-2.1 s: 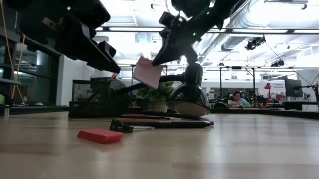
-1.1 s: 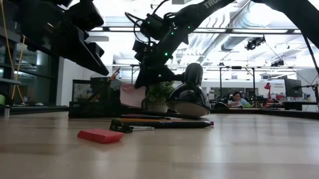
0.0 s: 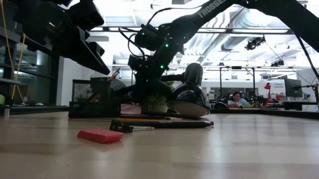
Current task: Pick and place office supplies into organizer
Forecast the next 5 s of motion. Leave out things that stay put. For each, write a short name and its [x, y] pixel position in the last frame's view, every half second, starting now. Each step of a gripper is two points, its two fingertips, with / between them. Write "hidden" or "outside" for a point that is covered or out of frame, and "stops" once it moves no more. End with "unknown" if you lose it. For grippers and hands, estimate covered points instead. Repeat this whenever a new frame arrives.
black pen: [171, 115] [171, 115] [171, 115] [171, 115] [171, 115] [171, 115] [171, 115] [169, 114] [157, 102] [141, 76] [121, 52]
robot's left gripper: [108, 73]/[101, 69] [110, 72]/[104, 69] [111, 72]/[105, 68] [116, 66]/[112, 62] [117, 66]/[113, 62] [116, 67]/[112, 63] [116, 67]/[112, 63] [116, 67]/[112, 64] [116, 67]/[112, 64] [112, 72]/[107, 70] [103, 63]/[98, 60]
robot's right gripper: [134, 101]/[132, 97] [152, 77]/[148, 76] [176, 64]/[173, 65] [169, 87]/[168, 86] [166, 104]/[164, 102] [165, 111]/[164, 110] [162, 113]/[161, 112] [163, 121]/[162, 120] [152, 103]/[151, 102] [138, 77]/[138, 76] [112, 46]/[112, 46]

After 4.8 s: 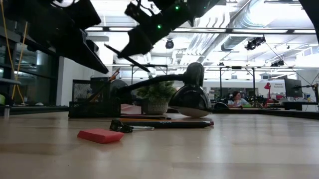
black pen: [127, 58] [112, 43] [106, 43] [99, 45] [91, 59] [90, 66] [88, 71] [85, 82] [85, 92] [93, 95] [93, 95]
robot's left gripper: [107, 72]/[103, 70] [99, 47]/[96, 44] [98, 41]/[96, 38] [97, 29]/[99, 26] [97, 29]/[98, 26] [97, 30]/[98, 26] [97, 30]/[98, 26] [96, 31]/[97, 28] [96, 31]/[97, 28] stops
robot's right gripper: [119, 57]/[119, 56] [104, 33]/[104, 33] [98, 34]/[99, 35] [98, 34]/[99, 35] [85, 52]/[85, 53] [82, 60]/[87, 63] [81, 61]/[87, 65] [76, 65]/[82, 69] [73, 72]/[80, 74] [77, 65]/[83, 66] [115, 64]/[117, 65]

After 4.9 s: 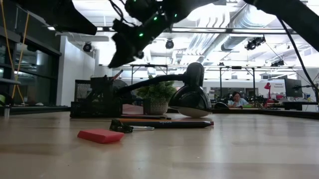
robot's right gripper: [107, 65]/[111, 65] [142, 44]/[143, 45] [177, 40]/[177, 39] [208, 61]/[208, 61] [223, 90]/[221, 91] [228, 105]/[224, 105] [211, 118]/[207, 118] [208, 122]/[203, 121] [206, 122]/[201, 121] [205, 120]/[201, 120] [197, 131]/[193, 130]

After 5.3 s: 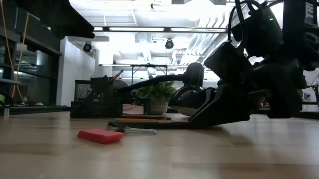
black pen with white lettering: [159, 125] [159, 120] [156, 70] [155, 16] hidden hidden hidden hidden hidden hidden hidden
robot's left gripper: [94, 36]/[93, 30] [94, 36]/[93, 30] [95, 34]/[95, 29] [103, 14]/[104, 8] outside outside outside outside outside outside outside
robot's right gripper: [193, 134]/[192, 134] [186, 119]/[185, 119] [175, 75]/[174, 75] [170, 26]/[170, 26] outside outside outside outside outside outside outside

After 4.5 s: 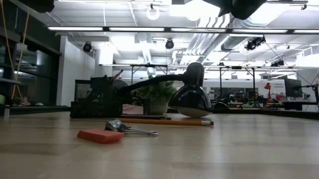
black pen with white lettering: hidden hidden hidden hidden hidden [125, 6] [105, 28] [95, 43] [90, 63] [91, 79] [94, 91]
robot's left gripper: outside outside outside outside outside outside [118, 21]/[118, 21] [105, 34]/[105, 34] [104, 57]/[104, 57] [102, 68]/[104, 67] [111, 61]/[115, 60]
robot's right gripper: outside outside outside outside outside [140, 2]/[143, 1] [140, 10]/[144, 9] stops

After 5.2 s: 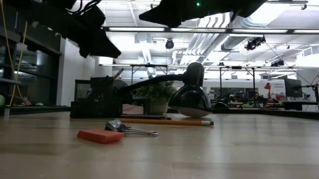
orange pencil: [162, 122] [162, 122] [162, 122] [162, 122] [162, 122] [162, 122] [162, 122] [162, 122] [162, 112] [161, 101] [161, 93]
robot's left gripper: [117, 57]/[120, 55] [118, 50]/[119, 47] [128, 55]/[128, 52] [134, 52]/[135, 48] [134, 51]/[135, 47] [134, 51]/[135, 48] [134, 52]/[135, 48] [134, 52]/[135, 48] [134, 52]/[135, 48] [133, 56]/[133, 53] [129, 57]/[129, 54]
robot's right gripper: [139, 16]/[142, 15] [159, 56]/[161, 55] [200, 82]/[199, 82] [229, 102]/[226, 102] [221, 119]/[220, 118] [211, 125]/[210, 122] [204, 125]/[204, 123] [203, 125]/[203, 123] [199, 124]/[199, 124] [194, 112]/[194, 112] [199, 84]/[199, 84]

